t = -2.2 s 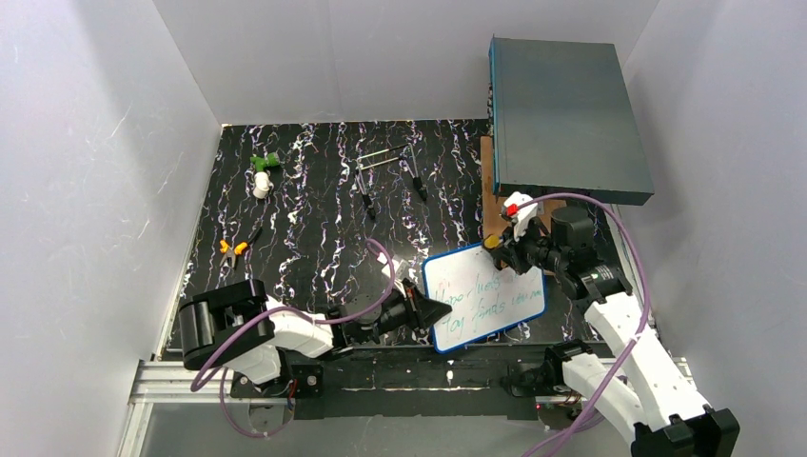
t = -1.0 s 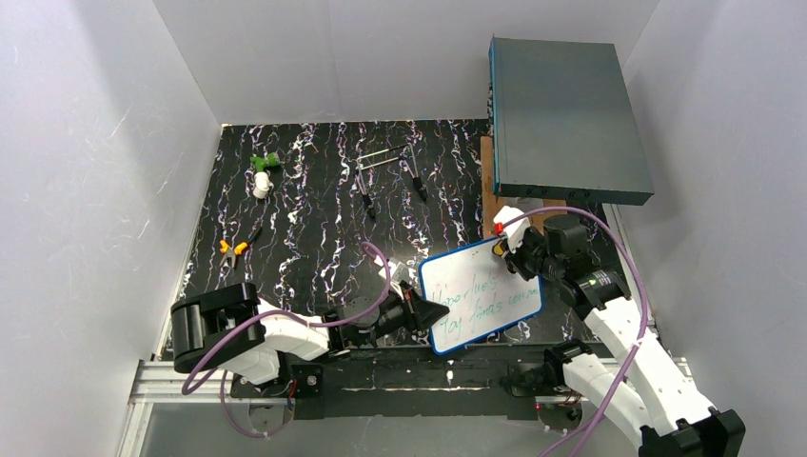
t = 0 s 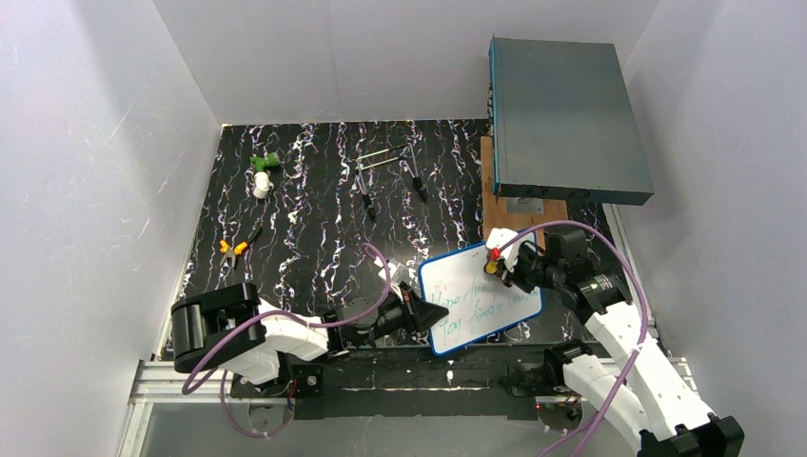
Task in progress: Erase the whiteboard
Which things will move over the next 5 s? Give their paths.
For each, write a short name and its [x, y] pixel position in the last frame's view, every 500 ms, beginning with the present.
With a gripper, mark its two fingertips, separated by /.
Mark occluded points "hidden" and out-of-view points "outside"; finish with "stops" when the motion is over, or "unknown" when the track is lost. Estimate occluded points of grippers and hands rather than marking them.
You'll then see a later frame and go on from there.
yellow and black eraser: [497, 271] [497, 274] [497, 276] [498, 273] [500, 269] [506, 258] [511, 251] [509, 259] stops
robot's right gripper: [496, 271]/[496, 270] [496, 267]/[497, 266] [495, 276]/[495, 275] [508, 256]/[509, 255] [498, 269]/[499, 268] [504, 259]/[505, 258] [515, 248]/[516, 247] [505, 269]/[506, 268] [517, 251]/[518, 250] [510, 263]/[511, 262] [519, 250]/[519, 249]

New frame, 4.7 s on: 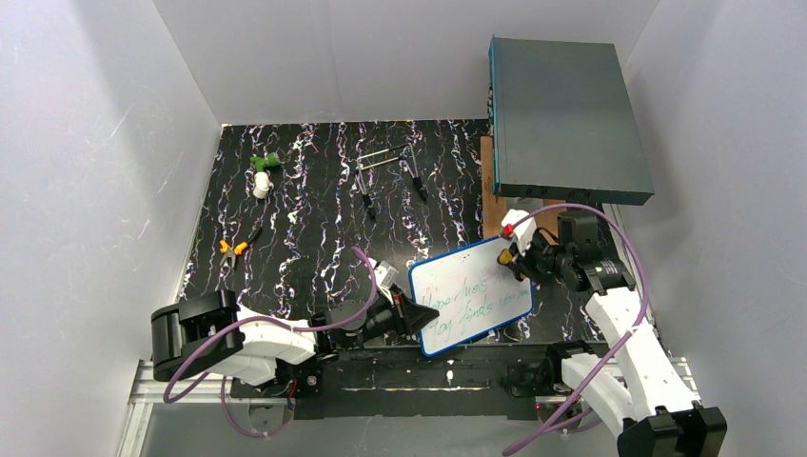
robot's right gripper: [510, 262]/[511, 261] [518, 251]/[519, 250] [507, 261]/[507, 260] [520, 249]/[520, 249] [505, 273]/[506, 272] [518, 244]/[518, 244] [503, 248]/[503, 247] [485, 265]/[485, 264] [524, 246]/[525, 245] [518, 276]/[519, 275] [524, 259]/[525, 259]

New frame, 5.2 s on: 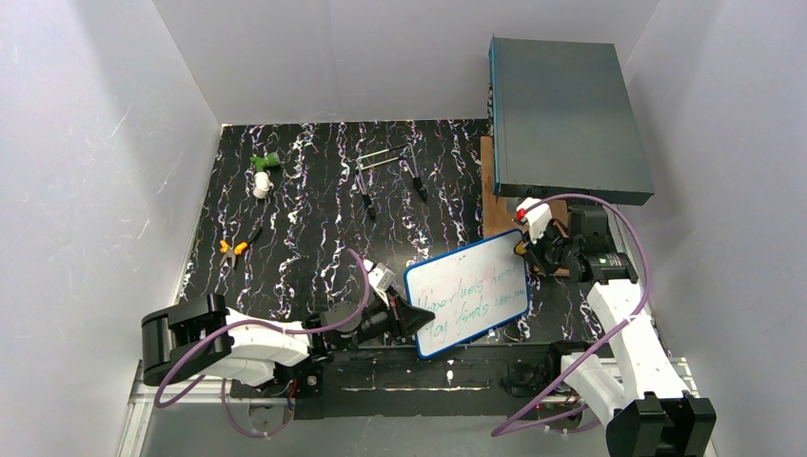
robot's right gripper: [527, 253]/[528, 253] [507, 267]/[507, 266] [523, 256]/[523, 256] [512, 265]/[513, 264] [531, 249]/[532, 249] [525, 245]/[526, 245] [527, 248]/[527, 247] [523, 265]/[524, 264] [534, 246]/[535, 246] [531, 257]/[532, 256] [533, 261]/[534, 260]

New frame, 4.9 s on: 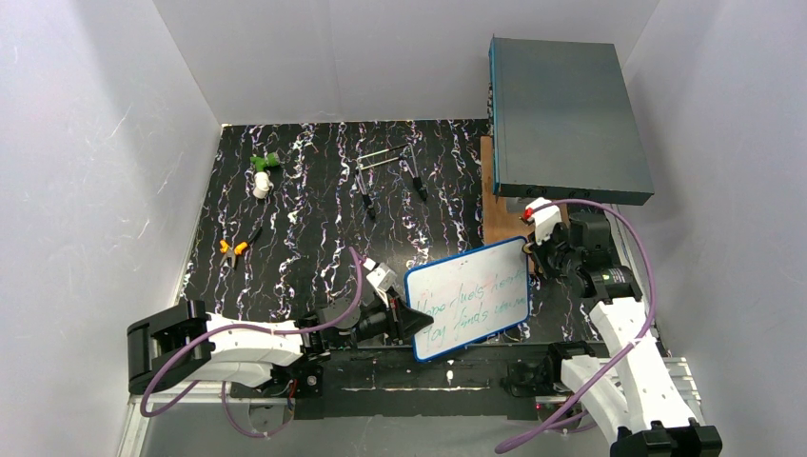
blue-framed whiteboard: [467, 299] [467, 302] [468, 303] [469, 302] [464, 306] [445, 289] [411, 267] [415, 261] [409, 261] [409, 263] [412, 266]
yellow and black eraser: [532, 255] [528, 272] [521, 279] [510, 280] [508, 285] [503, 299] [503, 301] [502, 304] [492, 308] [490, 303] [489, 300]
robot's left gripper: [434, 319]/[434, 320] [434, 321]/[434, 321] [435, 321]/[435, 321] [434, 319]/[434, 319] [428, 321]/[429, 321] [396, 297]/[396, 297] [380, 288]/[380, 288] [383, 283]/[383, 283] [381, 288]/[381, 288] stops
robot's right gripper: [534, 254]/[535, 253] [533, 270]/[534, 269] [504, 290]/[504, 289] [518, 277]/[518, 276] [511, 282]/[512, 281] [500, 299]/[500, 298] [499, 301]/[499, 300] [494, 314]/[494, 313] [487, 312]/[488, 305] [484, 319]/[488, 294] [482, 304]/[480, 273]

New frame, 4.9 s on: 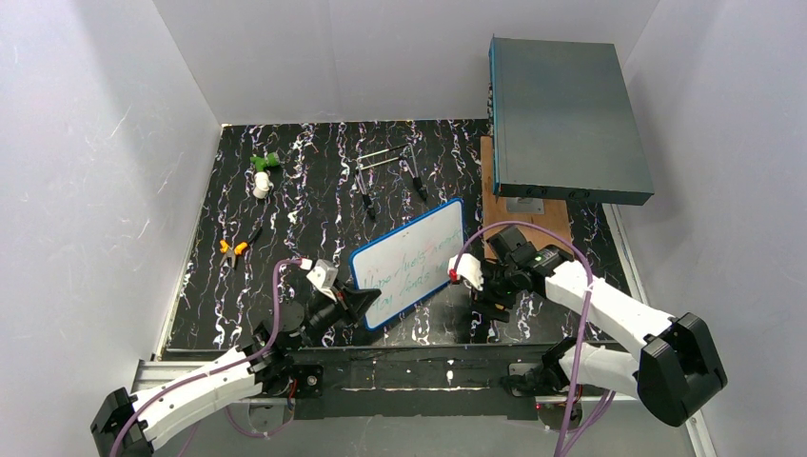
blue-framed whiteboard: [409, 264] [420, 273] [422, 277] [423, 280] [424, 282] stops
robot's left gripper: [381, 290]/[381, 291] [390, 298]/[390, 298] [388, 305]/[388, 305] [387, 308]/[387, 308] [381, 287]/[391, 303] [376, 255]/[393, 289] [391, 267]/[402, 298] [398, 273]/[402, 290] [400, 276]/[401, 280] stops
robot's right gripper: [484, 318]/[487, 290] [473, 274]/[467, 238] [444, 253]/[439, 225] [447, 251]/[446, 244] [446, 256]/[445, 251] [447, 262]/[446, 259] [448, 265]/[447, 263] stops

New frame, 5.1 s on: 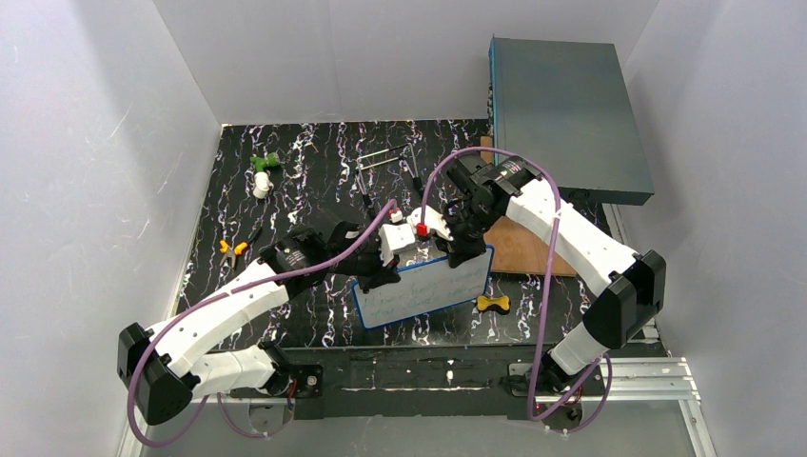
blue-framed whiteboard: [424, 287] [414, 284] [409, 282] [406, 275] [403, 277] [403, 278] [405, 279] [414, 280] [412, 271] [412, 264] [410, 256]
yellow and black eraser: [493, 304] [493, 304] [493, 304] [493, 304] [493, 304] [491, 303] [485, 297] [446, 290] [400, 276] [378, 277] [375, 263]
robot's left gripper: [400, 277]/[400, 278] [392, 278]/[392, 278] [387, 273]/[387, 273] [387, 270]/[387, 270] [385, 272]/[386, 273] [385, 273]/[386, 273] [387, 273]/[387, 273] [393, 269]/[393, 270] [385, 251]/[385, 251] [386, 243]/[386, 243] [385, 242]/[386, 242]
robot's right gripper: [449, 267]/[449, 265] [443, 266]/[439, 249] [456, 276]/[449, 247] [489, 339]/[484, 309] [494, 320]/[492, 294] [492, 311]/[491, 297] [487, 304]/[487, 303] [437, 297]/[437, 296] [390, 275]/[390, 274] [376, 283]/[376, 282] [383, 277]/[383, 276]

